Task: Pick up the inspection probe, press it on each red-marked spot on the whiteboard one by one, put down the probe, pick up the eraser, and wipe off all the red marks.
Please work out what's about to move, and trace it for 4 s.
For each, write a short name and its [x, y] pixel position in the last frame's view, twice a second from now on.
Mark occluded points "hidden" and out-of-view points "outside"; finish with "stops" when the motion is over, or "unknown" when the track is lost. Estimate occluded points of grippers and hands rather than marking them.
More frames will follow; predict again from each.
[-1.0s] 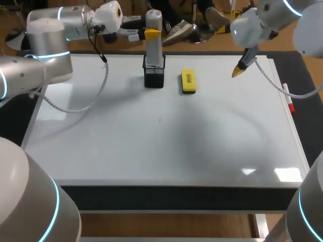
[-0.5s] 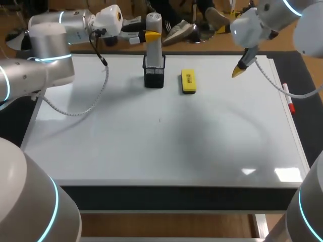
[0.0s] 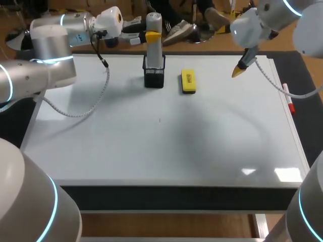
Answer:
grey cylindrical inspection probe: [154, 41] [154, 40] [154, 37] [154, 38] [155, 42] [155, 48] [156, 52] [156, 55] [155, 59]
robot's left gripper: [157, 28] [157, 27] [157, 24] [157, 24] [158, 29] [158, 35] [159, 40] [160, 42] [161, 44]

